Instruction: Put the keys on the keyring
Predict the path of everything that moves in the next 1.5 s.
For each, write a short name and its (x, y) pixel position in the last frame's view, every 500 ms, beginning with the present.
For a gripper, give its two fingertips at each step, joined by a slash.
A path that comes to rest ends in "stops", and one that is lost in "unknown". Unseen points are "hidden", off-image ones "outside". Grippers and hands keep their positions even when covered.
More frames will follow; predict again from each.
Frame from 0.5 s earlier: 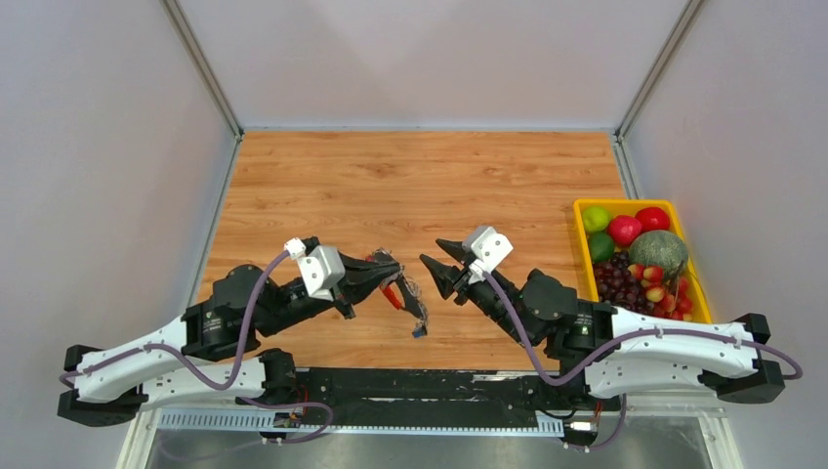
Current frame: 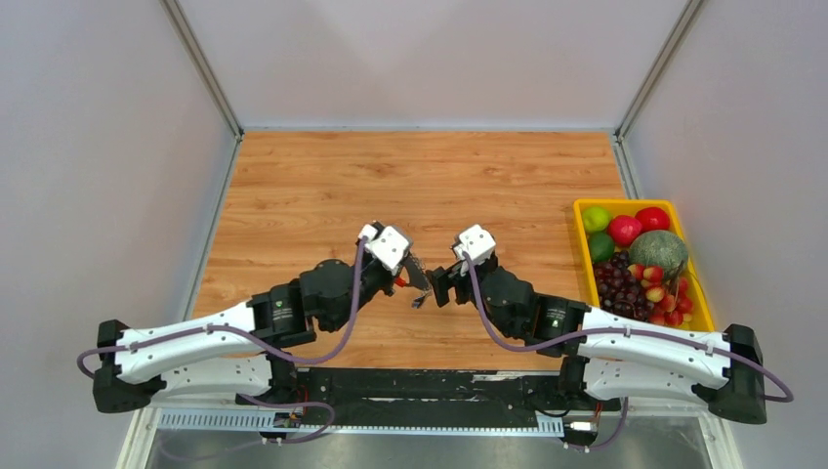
robot's left gripper: (408, 241)/(408, 241) (412, 243)/(412, 243) (412, 249)/(415, 251) (403, 223)/(435, 238)
robot's right gripper: (428, 271)/(460, 251) (437, 282)/(474, 264) (442, 285)/(480, 271) (439, 264)/(480, 259)

